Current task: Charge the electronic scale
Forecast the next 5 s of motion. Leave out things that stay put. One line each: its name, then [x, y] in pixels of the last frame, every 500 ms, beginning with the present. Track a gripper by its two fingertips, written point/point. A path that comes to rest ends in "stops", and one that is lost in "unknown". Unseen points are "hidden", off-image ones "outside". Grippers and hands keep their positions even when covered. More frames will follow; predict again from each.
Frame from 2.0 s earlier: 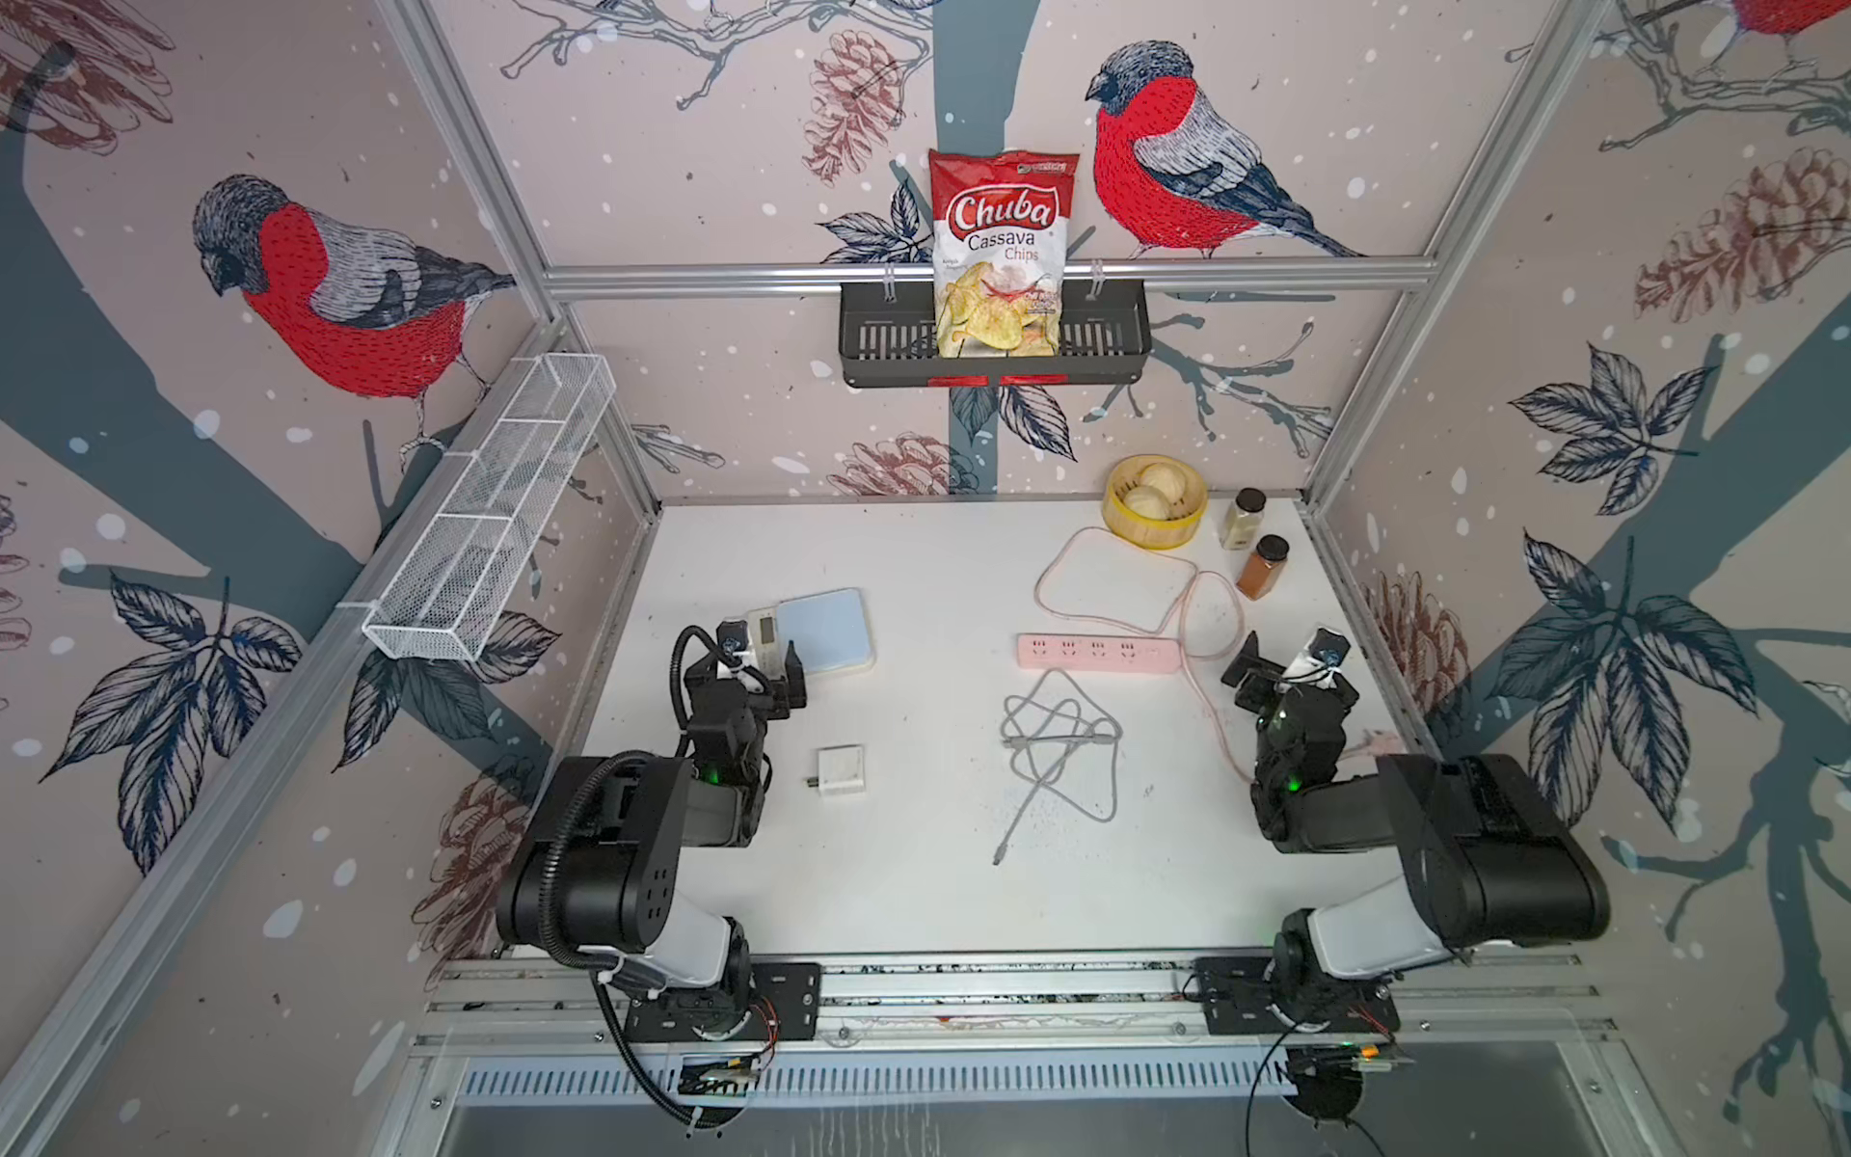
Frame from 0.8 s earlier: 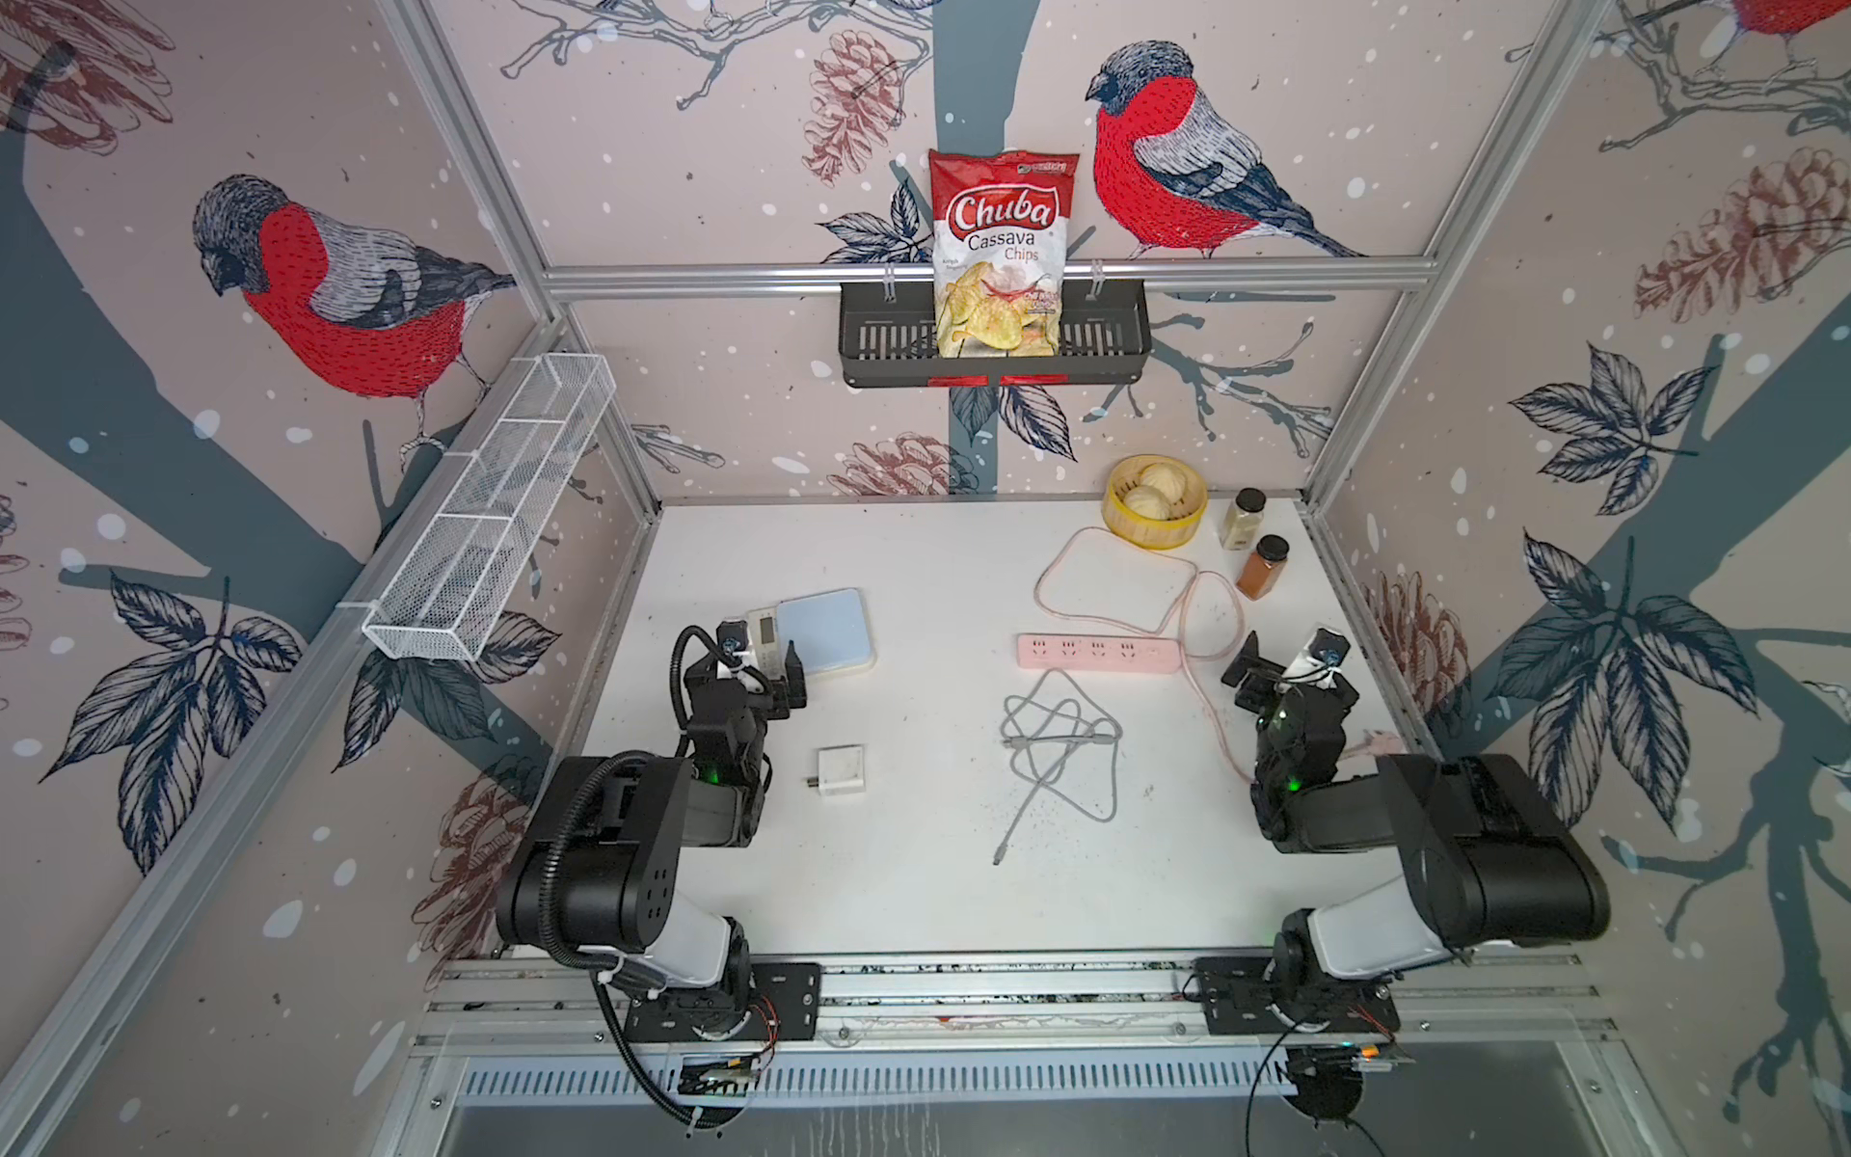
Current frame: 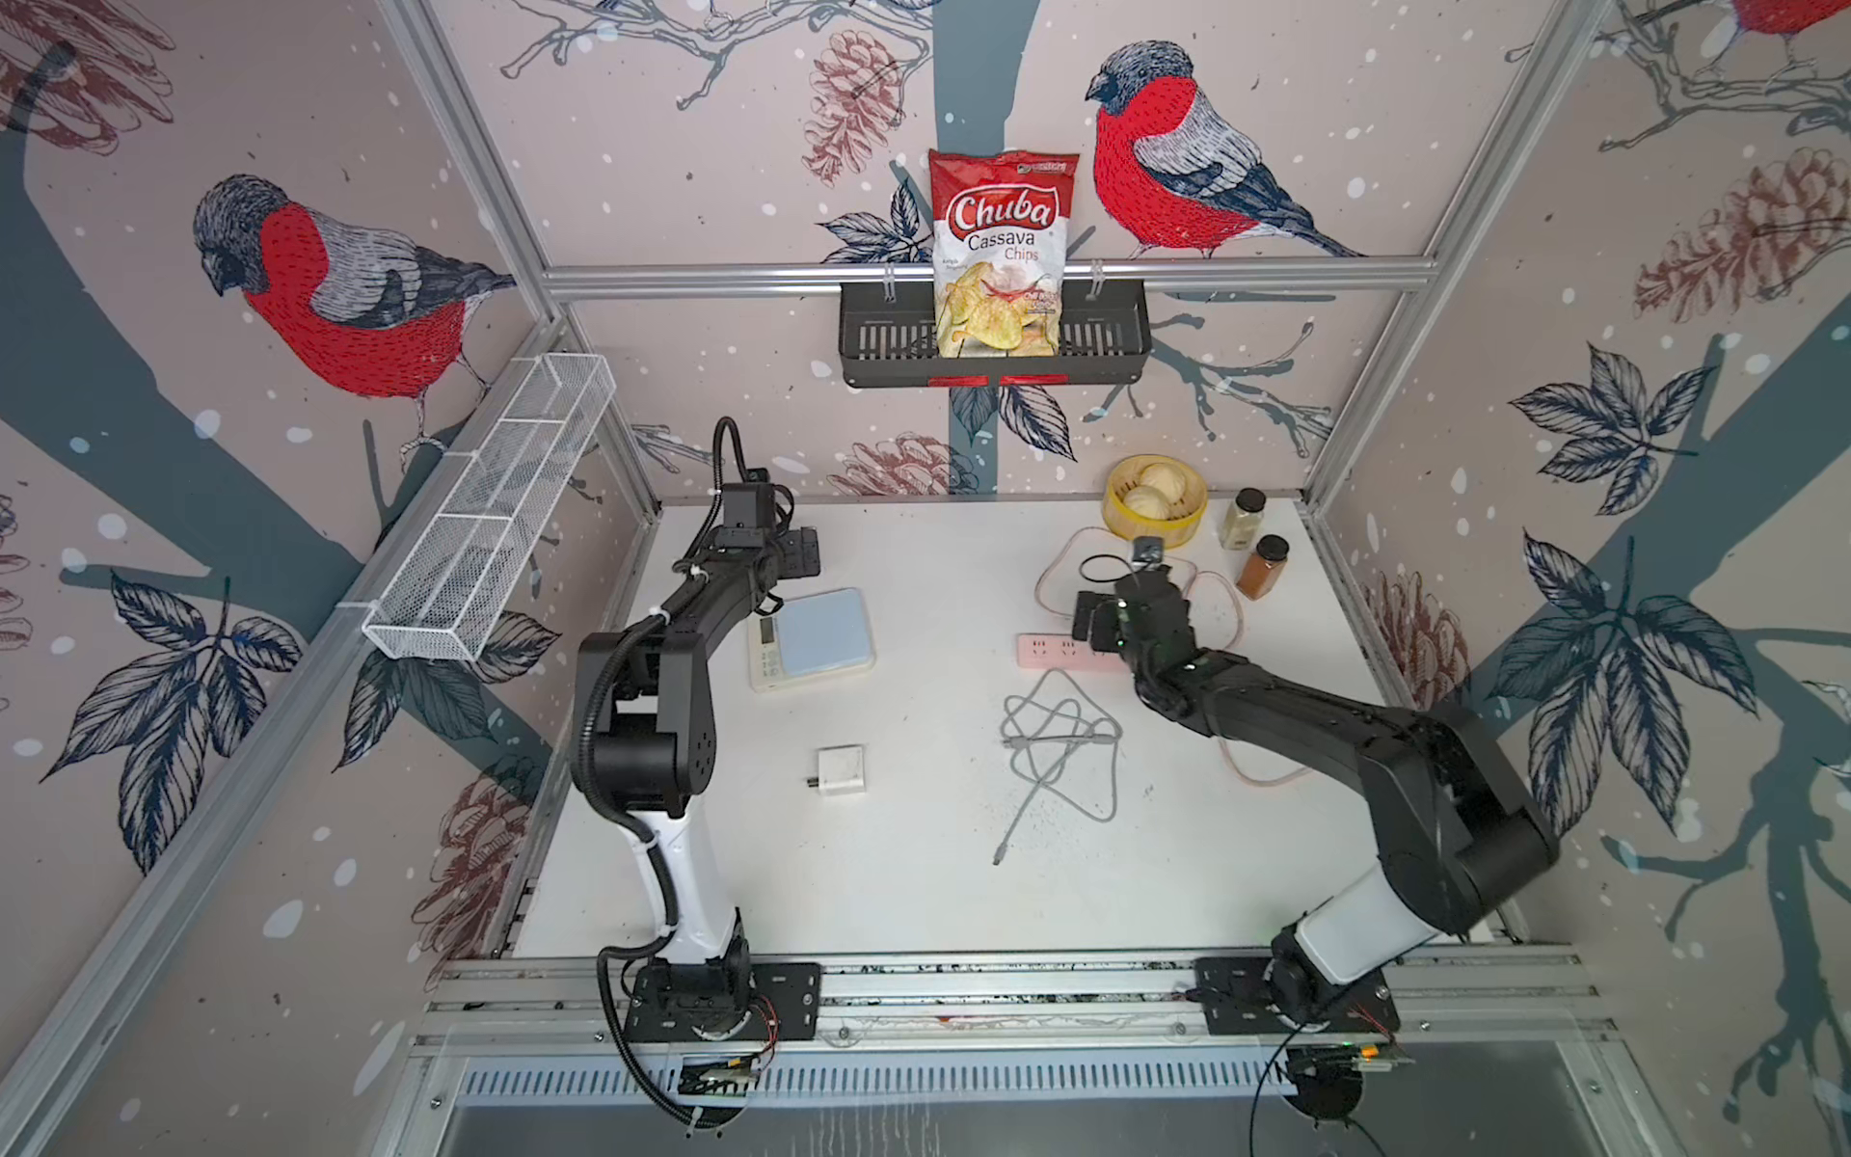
white charger adapter: [839, 769] [839, 769] [839, 769] hidden hidden [877, 700] [882, 703] hidden hidden [911, 677] [911, 677]
robot's left gripper: [742, 549]/[805, 544] [757, 591]/[818, 586] [800, 745]/[865, 737] [815, 781]/[866, 770] [830, 755]/[864, 752] [862, 715]/[896, 725] [859, 709]/[903, 726] [797, 763]/[857, 737] [798, 793]/[850, 758] [832, 747]/[887, 734] [869, 728]/[924, 727]
robot's right gripper: [1088, 595]/[1155, 601] [901, 692]/[949, 667] [966, 725]/[1010, 703] [961, 725]/[1006, 709] [954, 676]/[997, 678] [893, 670]/[930, 670] [877, 690]/[890, 687] [900, 672]/[917, 660] [898, 682]/[925, 663] [936, 652]/[962, 636] [1031, 741]/[1047, 724]

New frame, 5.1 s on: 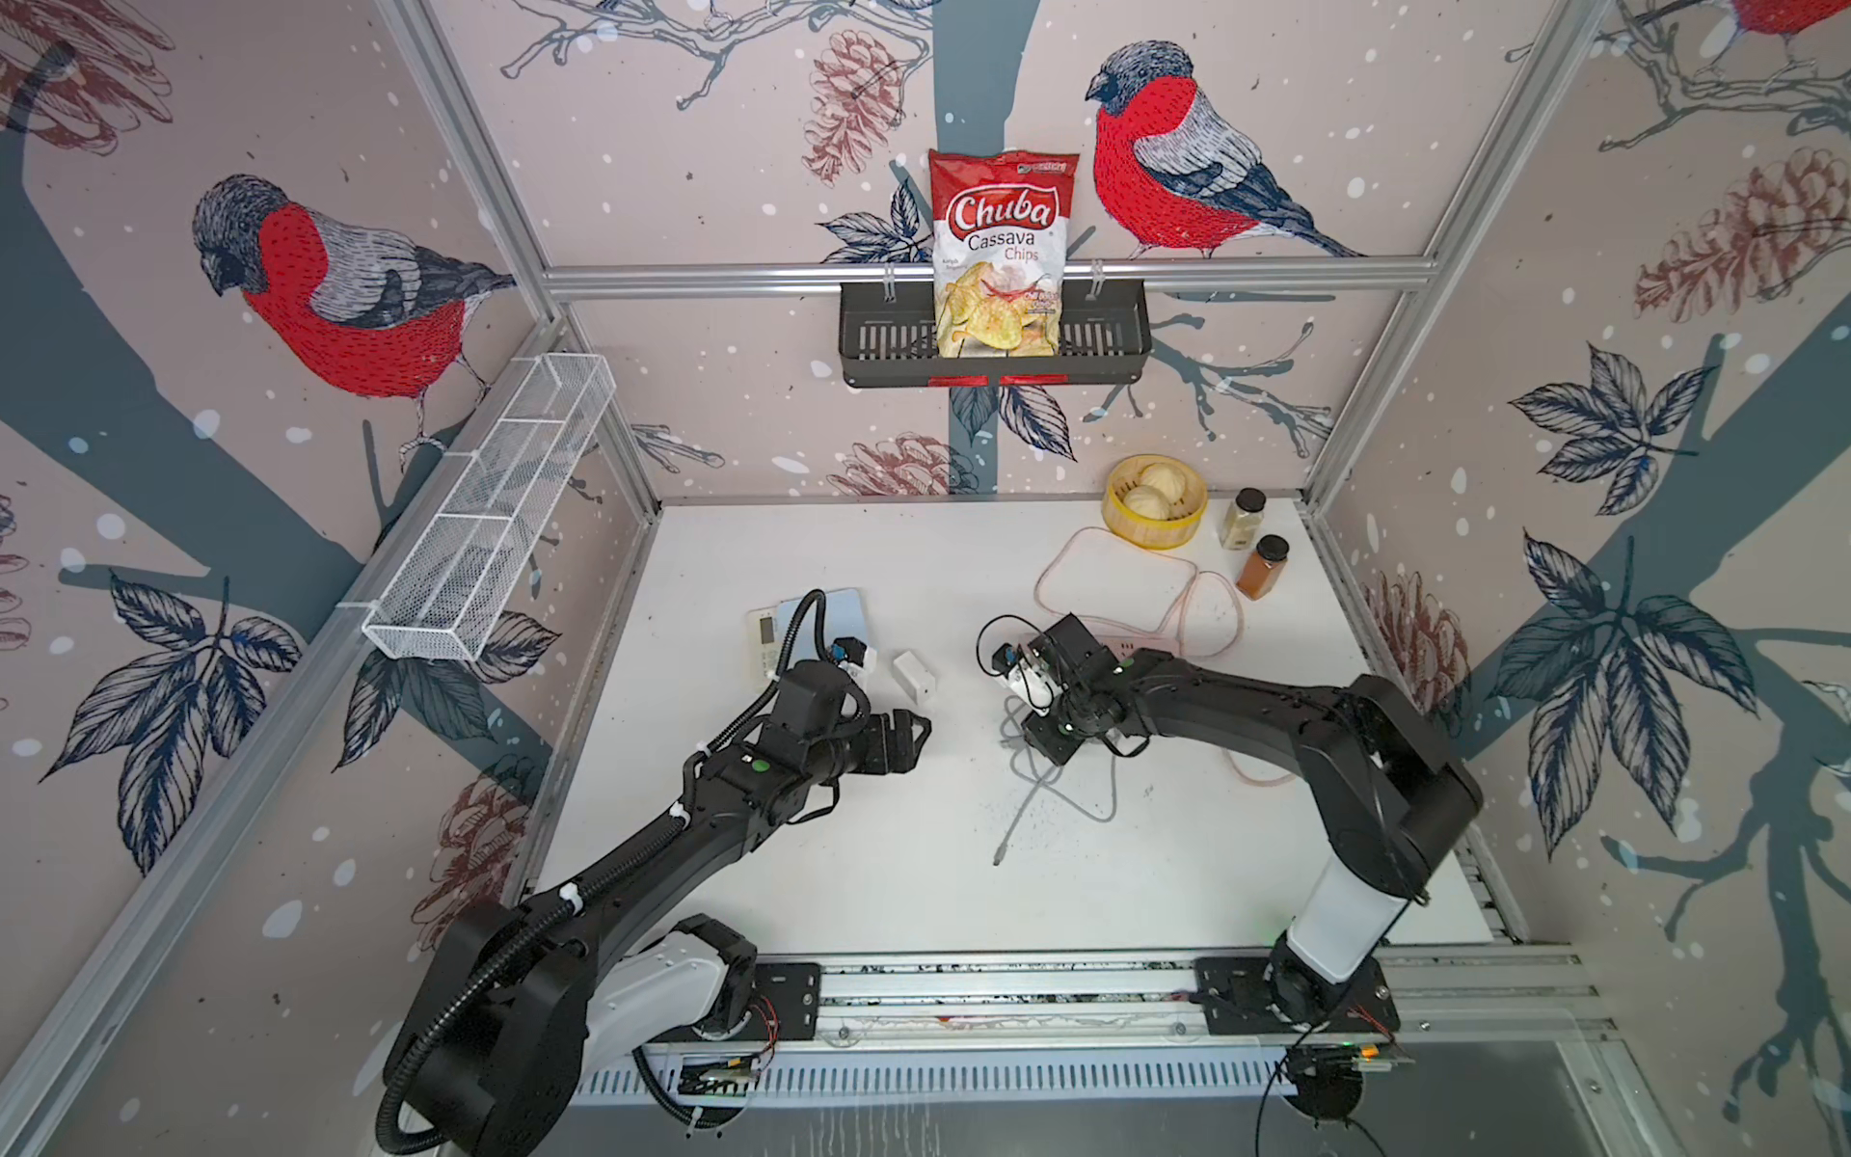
grey charging cable: [1056, 752] [1029, 774] [1019, 743] [1007, 725] [1002, 740] stops
robot's left gripper: [873, 725]/[927, 727] [872, 728]/[925, 731] [919, 667]/[957, 672] [990, 637]/[1000, 640] [1002, 636]/[1004, 637] [1002, 621]/[1004, 621] [1012, 625]/[1013, 625] [1016, 634]/[1018, 634] [1017, 644]/[1018, 644] stops
robot's right gripper: [1029, 742]/[1043, 725] [1026, 742]/[1026, 742] [1031, 675]/[1032, 672] [1018, 669]/[1019, 667] [1023, 670]/[1024, 666] [1052, 675]/[1076, 643] [1006, 657]/[1017, 642] [1014, 664]/[1022, 651] [1018, 674]/[1024, 662] [1024, 680]/[1030, 668] [1022, 679]/[1022, 678]

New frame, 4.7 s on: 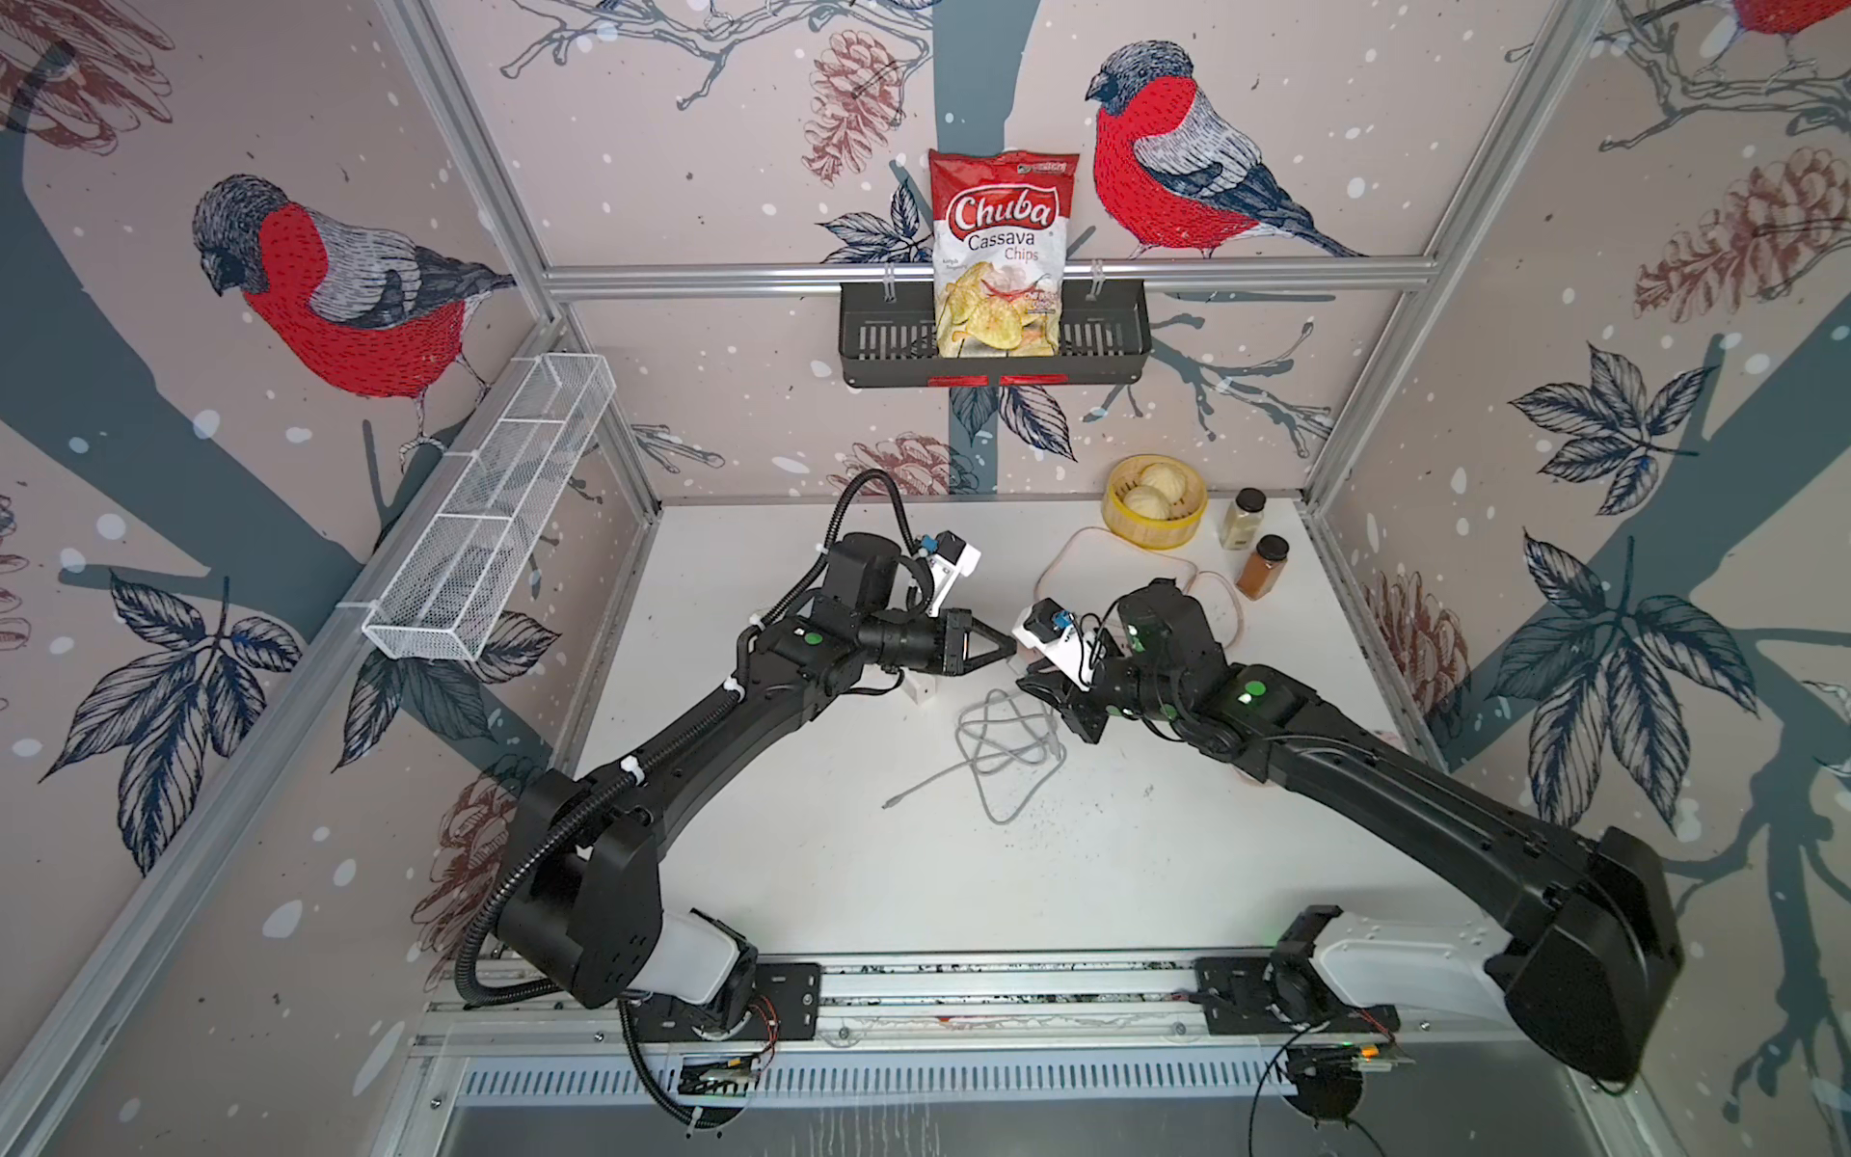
robot's left gripper: [1012, 646]/[1012, 646] [990, 643]/[1012, 645] [903, 623]/[931, 663] [903, 633]/[907, 678] [915, 638]/[911, 682] [935, 675]/[933, 698] [940, 686]/[950, 726] [916, 673]/[929, 711] [918, 690]/[925, 725] [925, 705]/[930, 740] [931, 709]/[934, 725]
robot's right gripper: [1020, 683]/[1025, 673] [1016, 680]/[1018, 677] [1016, 707]/[1017, 705] [1052, 700]/[1055, 698] [1050, 696]/[1052, 693] [1057, 699]/[1059, 696] [1065, 692]/[1067, 690] [1062, 696]/[1065, 693] stops

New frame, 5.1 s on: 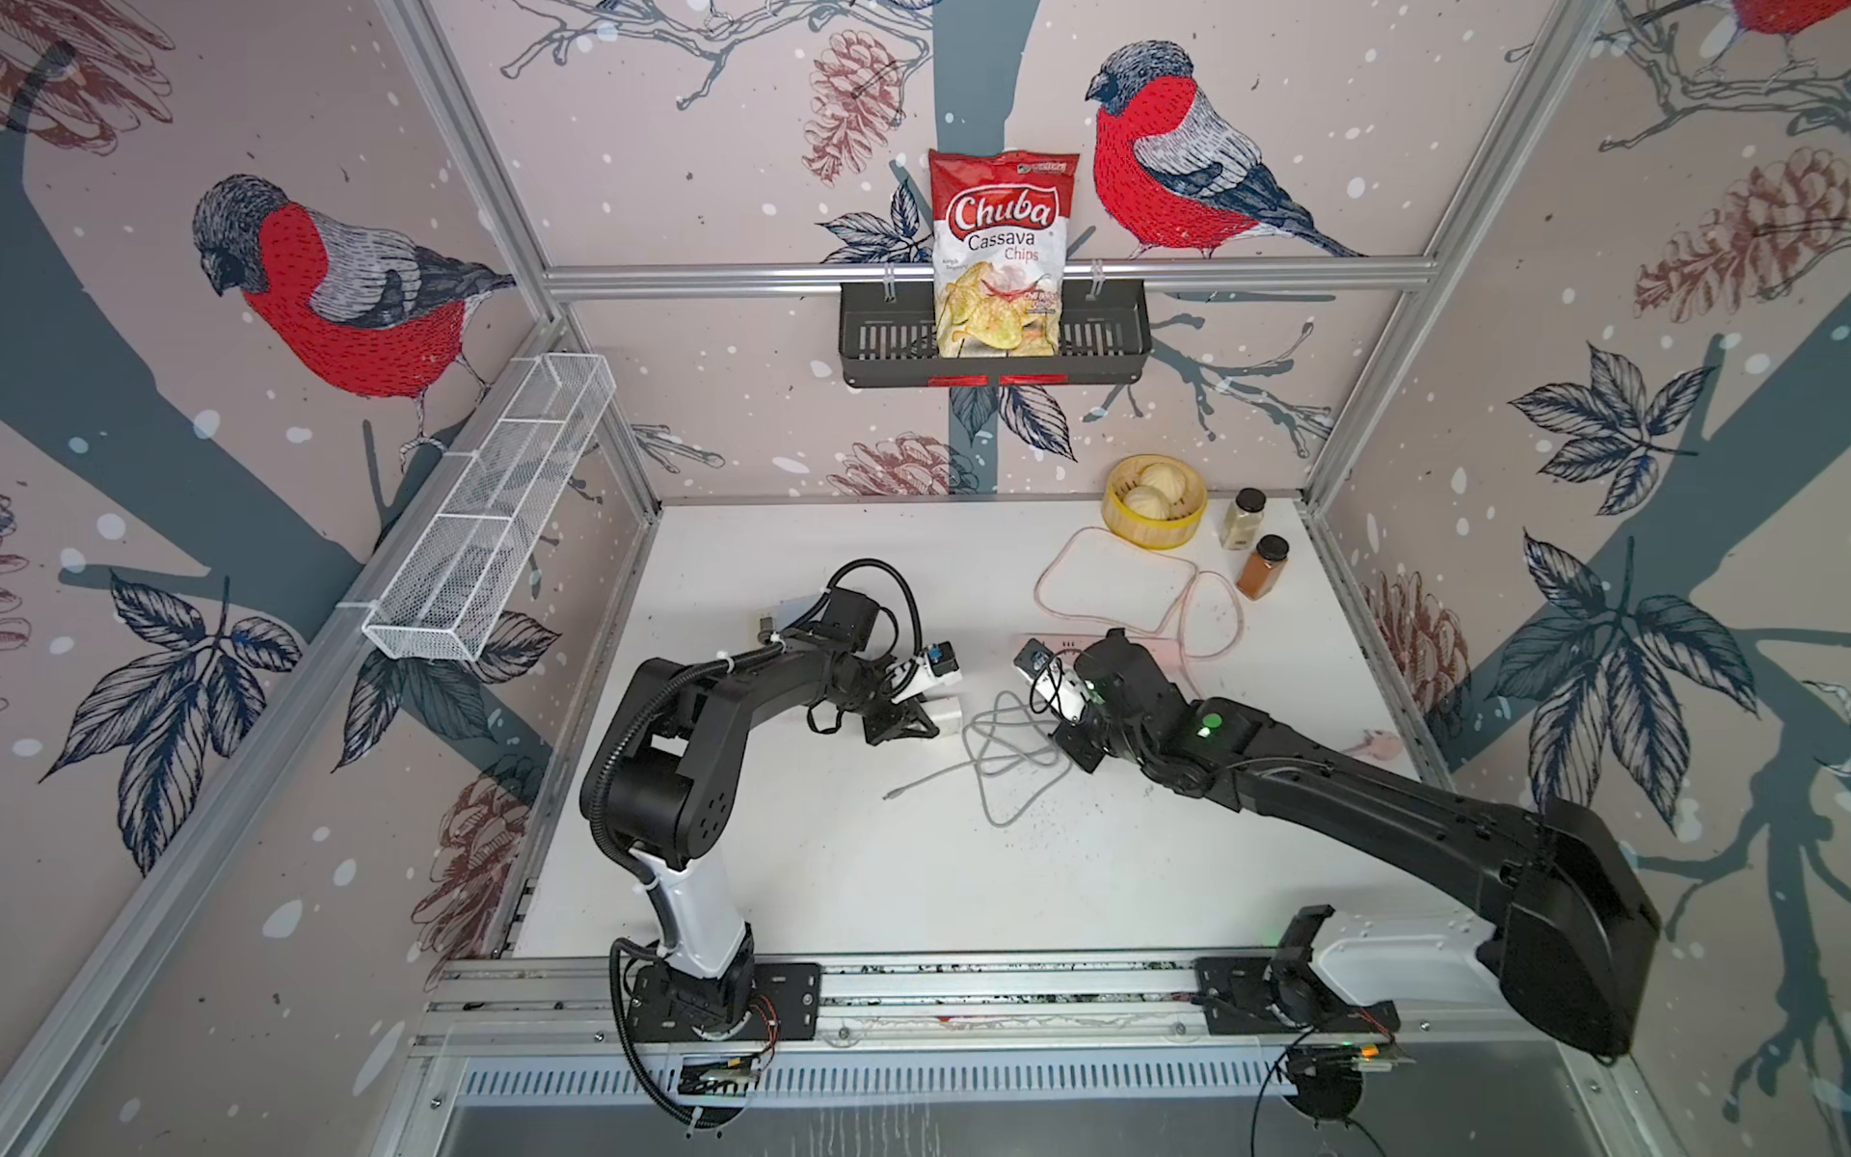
robot's right gripper: [1050, 703]/[1053, 700] [1054, 669]/[1055, 666] [1019, 688]/[1020, 685] [1002, 724]/[1002, 720] [1004, 707]/[1004, 704] [1004, 699]/[1004, 695] [1003, 707]/[1002, 704] stops

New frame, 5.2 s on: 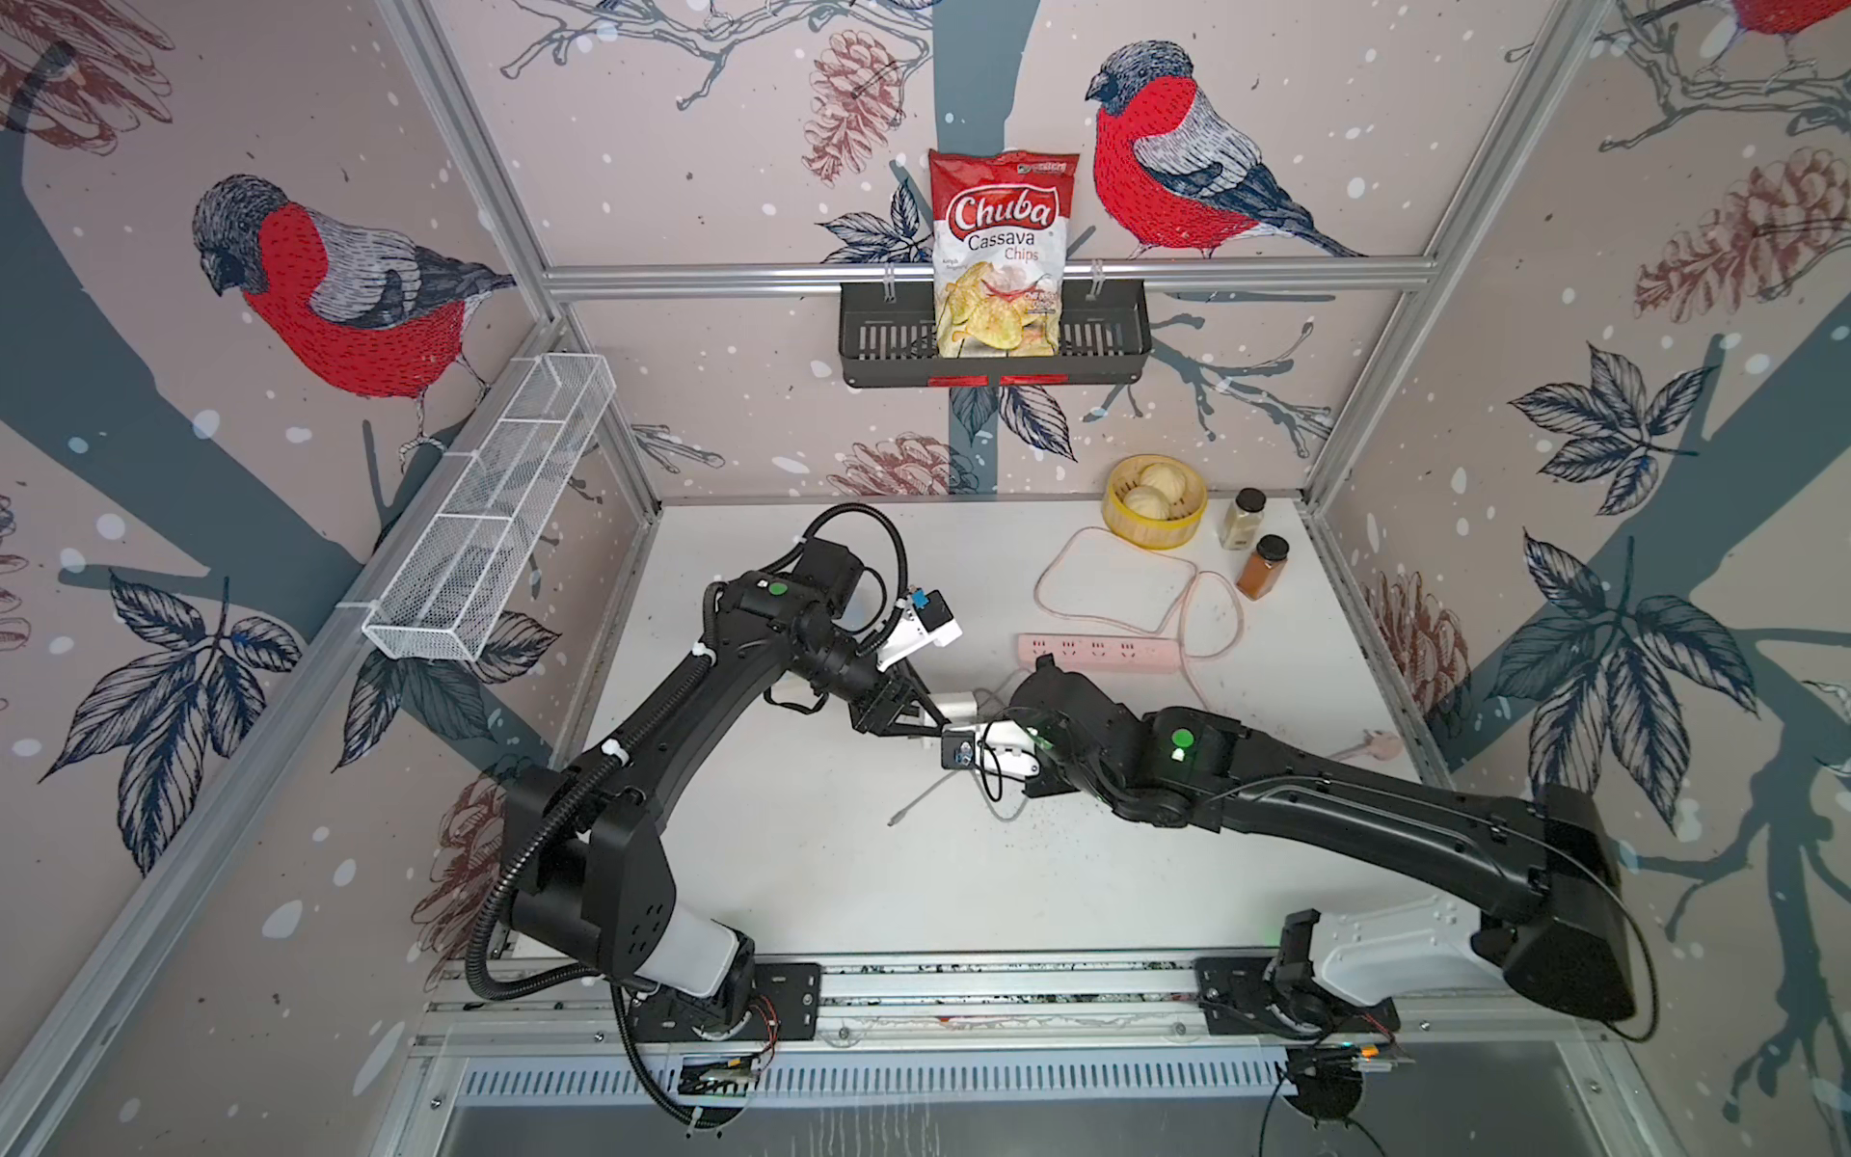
white charger adapter: [954, 706] [955, 706] [958, 709] [961, 708] [963, 703] [960, 697] [954, 700] [975, 665] [1068, 638] [1143, 618] [1145, 629]
grey charging cable: [1004, 752] [1004, 755] [1004, 755] [1004, 755] [1004, 758] [1004, 758] [1021, 772] [1029, 770] [1085, 754] [1131, 740] [1131, 740]
robot's left gripper: [942, 713]/[947, 727] [944, 709]/[949, 723] [946, 712]/[950, 726] [958, 706]/[961, 722] [956, 693]/[958, 712] [957, 689]/[958, 710] [956, 693]/[957, 715] [940, 641]/[958, 712] [916, 587]/[964, 627] [995, 587]/[1054, 606] [1005, 630]/[1045, 639]
robot's right gripper: [1006, 723]/[1006, 719] [1006, 720]/[1006, 716] [1003, 726]/[1004, 722] [1002, 726]/[1012, 681] [1010, 698]/[1027, 648] [986, 715]/[995, 662] [973, 699]/[975, 679] [987, 650]/[992, 630] [1083, 562]/[1100, 556] [1132, 604]/[1152, 609] [1136, 614]/[1156, 619]

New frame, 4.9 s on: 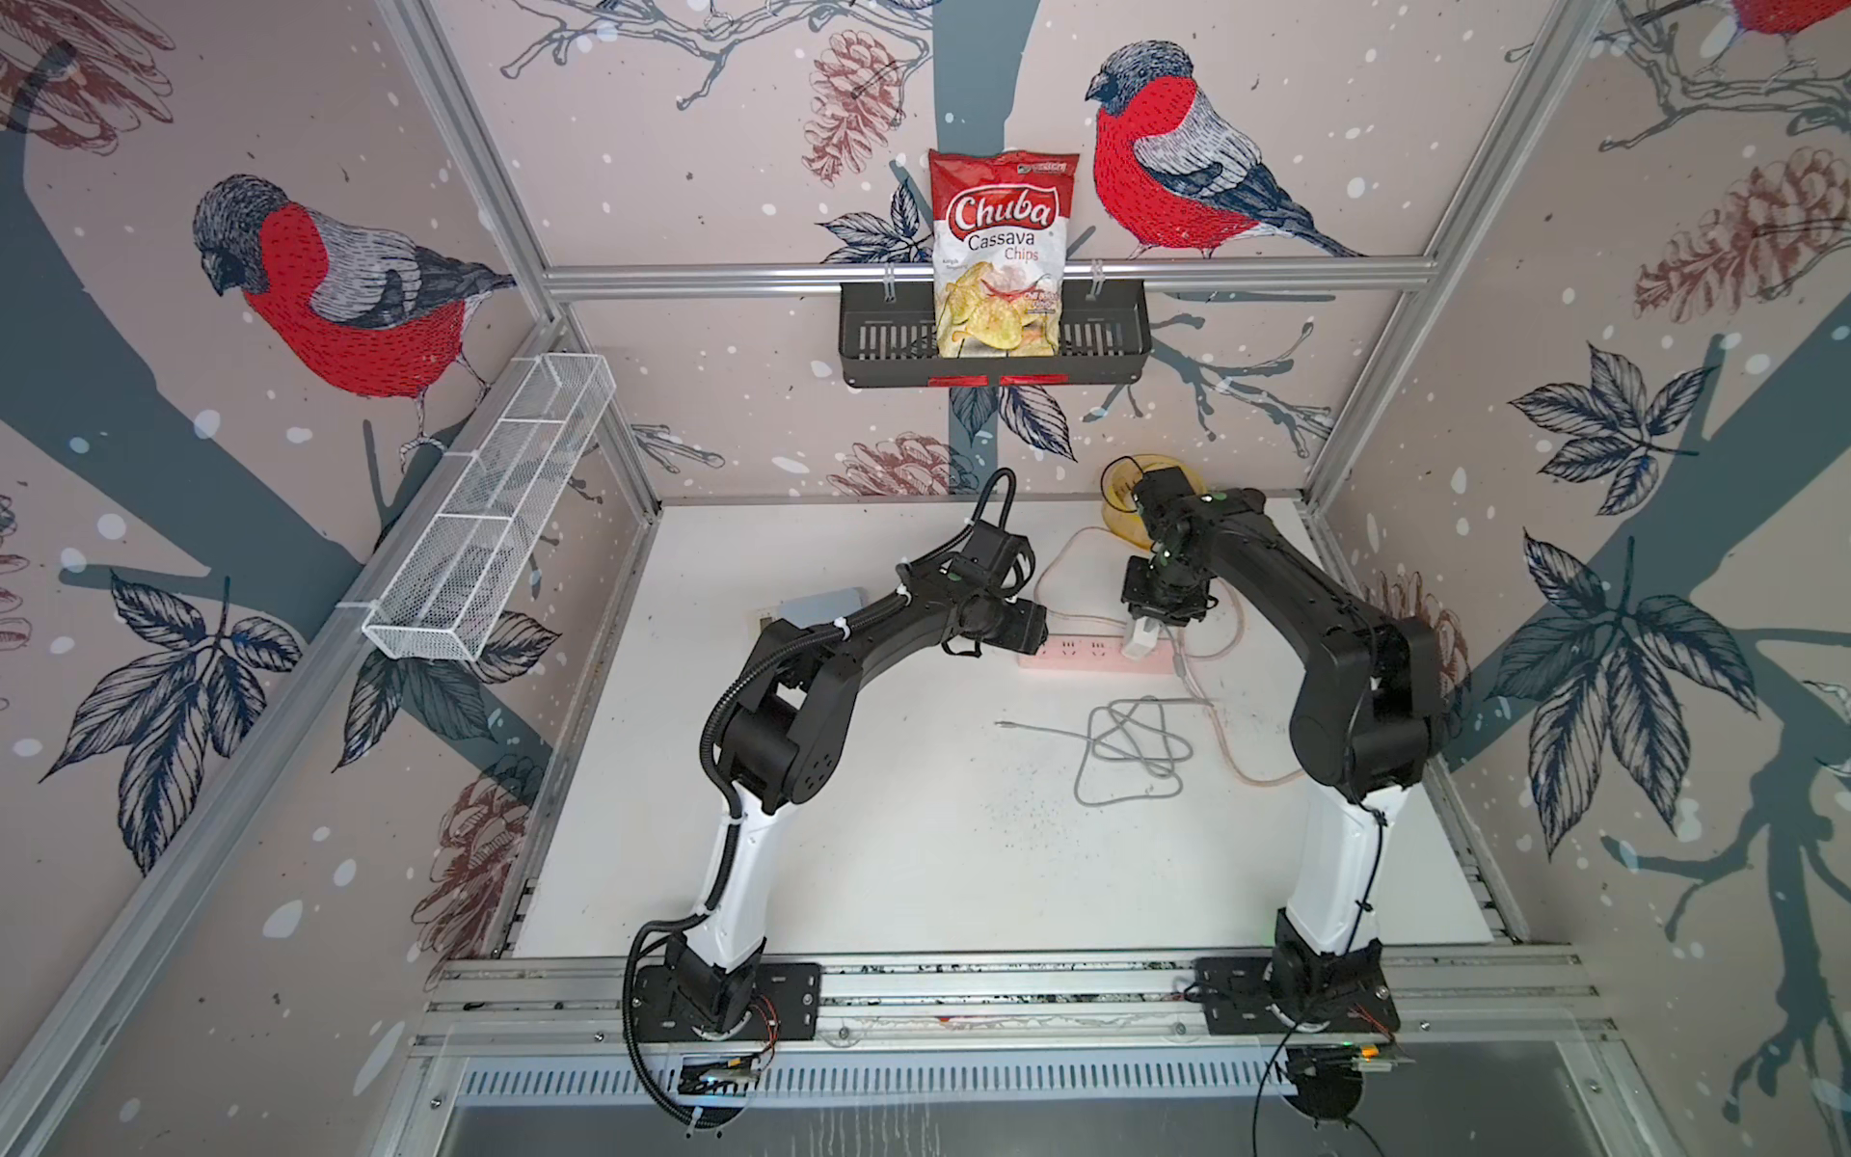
electronic scale with blue top: [810, 639] [810, 639] [810, 639] [810, 639] [810, 639] [810, 639] [810, 641] [808, 664] [808, 692] [809, 723] [842, 726]
robot's left gripper: [1004, 624]/[1045, 634] [1006, 647]/[1045, 655] [1008, 651]/[1047, 659] [1014, 655]/[1052, 664] [1017, 657]/[1054, 664] [996, 621]/[1042, 630] [782, 576]/[837, 566] [786, 589]/[829, 581] [788, 668]/[832, 655] [785, 681]/[829, 669] [801, 710]/[839, 689]
robot's right gripper: [1138, 616]/[1158, 621] [1131, 603]/[1151, 606] [1127, 609]/[1147, 610] [1121, 614]/[1141, 614] [1123, 622]/[1143, 623] [1115, 551]/[1161, 558] [1016, 583]/[1058, 583] [908, 676]/[936, 670] [899, 707]/[921, 703] [848, 788]/[862, 777] [929, 674]/[948, 674]

